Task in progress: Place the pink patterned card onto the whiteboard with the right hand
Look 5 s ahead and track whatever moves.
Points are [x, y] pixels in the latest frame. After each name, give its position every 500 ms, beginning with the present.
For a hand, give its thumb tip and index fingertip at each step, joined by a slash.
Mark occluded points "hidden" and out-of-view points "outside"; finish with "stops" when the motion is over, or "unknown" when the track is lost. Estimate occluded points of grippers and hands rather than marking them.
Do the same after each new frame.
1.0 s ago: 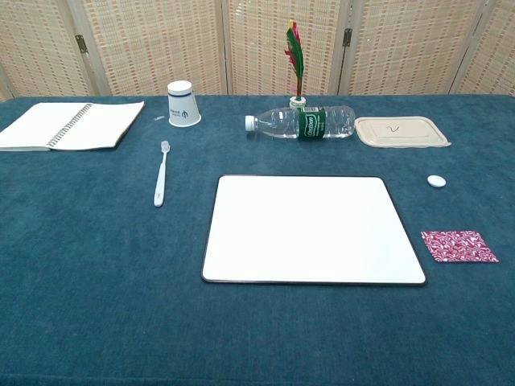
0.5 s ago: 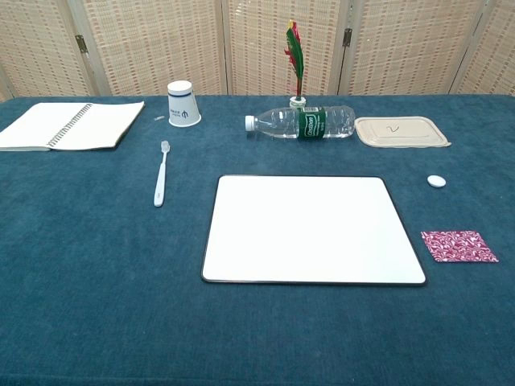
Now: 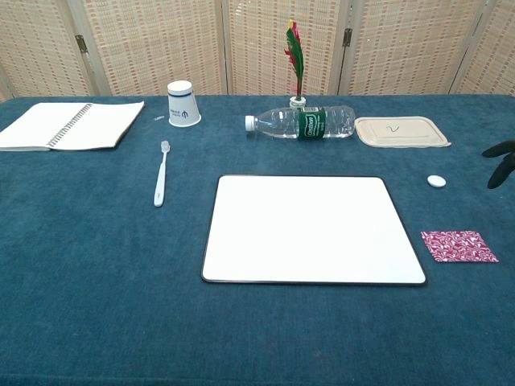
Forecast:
pink patterned card: [459, 246] [459, 246] [459, 246] [459, 246] [459, 246] [458, 246] [444, 230] [400, 204] [355, 210] [346, 218] [346, 218]
right robot hand: [513, 235]/[491, 186] [513, 239]/[485, 188] [509, 259]/[473, 210] [488, 263]/[454, 219] [476, 264]/[445, 224] [470, 264]/[444, 230] [459, 244]/[437, 214] [416, 217]/[398, 190] [370, 216]/[348, 180] [381, 209]/[350, 155] [454, 177]/[438, 153]

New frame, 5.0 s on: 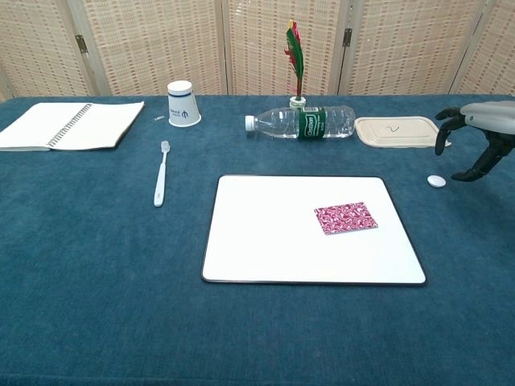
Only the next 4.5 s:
white round magnet: [436, 181] [436, 181] [436, 181] [436, 181] [438, 183] [426, 173] [374, 185] [351, 206] [347, 213] [347, 213]
right robot hand: [454, 177]/[438, 153] [455, 185]/[443, 164] [446, 188]/[435, 170] [442, 187]/[433, 172] [439, 191]/[434, 176] [428, 181]/[422, 166] [378, 194]/[369, 177] [357, 214]/[343, 194] [368, 210]/[342, 171] [386, 193]/[355, 131]

